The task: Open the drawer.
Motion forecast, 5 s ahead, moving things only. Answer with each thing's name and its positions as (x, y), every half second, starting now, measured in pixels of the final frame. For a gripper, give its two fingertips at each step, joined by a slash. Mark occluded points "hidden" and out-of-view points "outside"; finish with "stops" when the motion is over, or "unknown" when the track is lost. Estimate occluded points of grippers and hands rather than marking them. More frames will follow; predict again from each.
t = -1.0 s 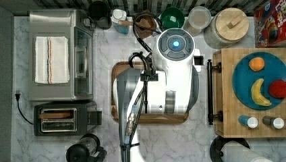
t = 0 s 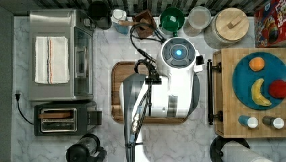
wooden drawer with black handle: (242, 93) (242, 93) (242, 93) (242, 93) (242, 93) (242, 93) (242, 93) (242, 93) (242, 93) (241, 93) (235, 93)
gripper: (177, 82)/(159, 70) (192, 89)/(171, 84) (209, 89)/(187, 87) (217, 83)/(195, 83) (224, 80)/(202, 82) (224, 82)/(204, 84) (219, 90)/(199, 90) (217, 92)/(198, 92) (216, 93)/(198, 91) (217, 91)/(198, 89) (210, 84)/(192, 83)

